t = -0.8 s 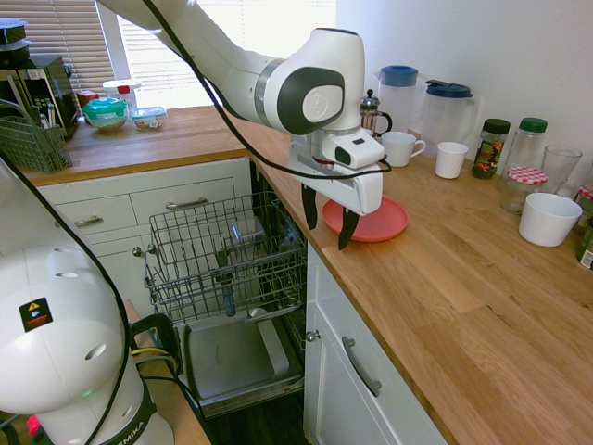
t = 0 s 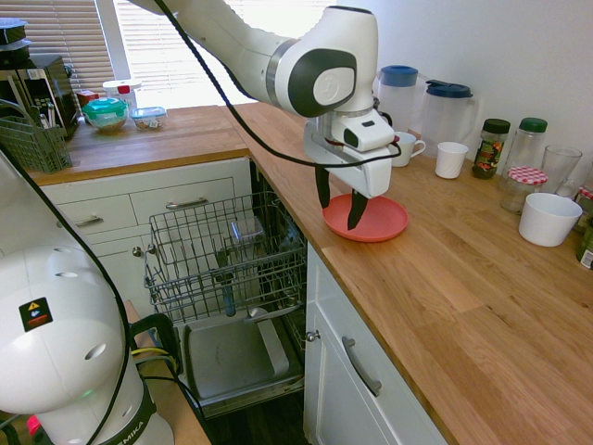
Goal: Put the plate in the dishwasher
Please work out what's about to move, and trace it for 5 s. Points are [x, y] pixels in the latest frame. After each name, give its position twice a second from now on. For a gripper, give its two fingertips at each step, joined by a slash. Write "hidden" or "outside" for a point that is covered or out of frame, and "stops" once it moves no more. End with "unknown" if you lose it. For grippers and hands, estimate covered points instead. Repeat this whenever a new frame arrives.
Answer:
red plate: [365, 217] [365, 217] [365, 217] [365, 217] [365, 216] [369, 212] [366, 203] [343, 179] [319, 155] [300, 141] [279, 137]
gripper: [357, 235]/[331, 214] [388, 232]/[367, 207] [400, 248]/[385, 221] [398, 252]/[384, 224] [399, 253]/[387, 226] [394, 248]/[387, 232] [400, 232]/[400, 232] [404, 180]/[404, 180] [356, 113]/[356, 113] [316, 114]/[316, 114] [297, 101]/[297, 101]

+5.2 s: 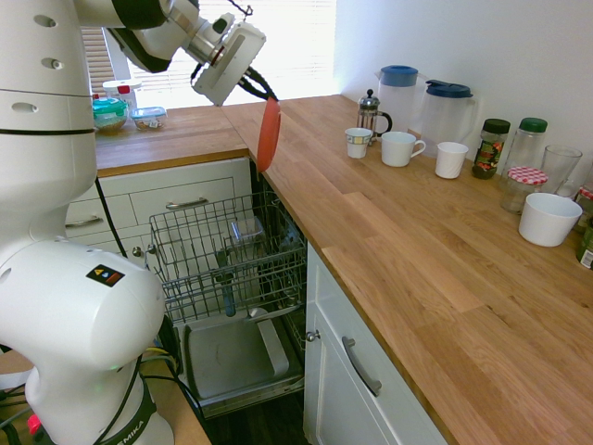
red plate: [269, 133] [227, 161] [215, 185] [210, 204] [205, 216] [201, 222] [197, 229] [195, 240] [194, 244] stops
gripper: [275, 102]/[275, 102] [230, 127]/[230, 127] [215, 154]/[215, 154] [212, 177]/[212, 177] [211, 183]/[211, 183] [201, 192]/[201, 192] [198, 201]/[198, 201] [196, 218]/[196, 218] [198, 217]/[198, 217] [202, 217]/[200, 220] [203, 209]/[195, 220]

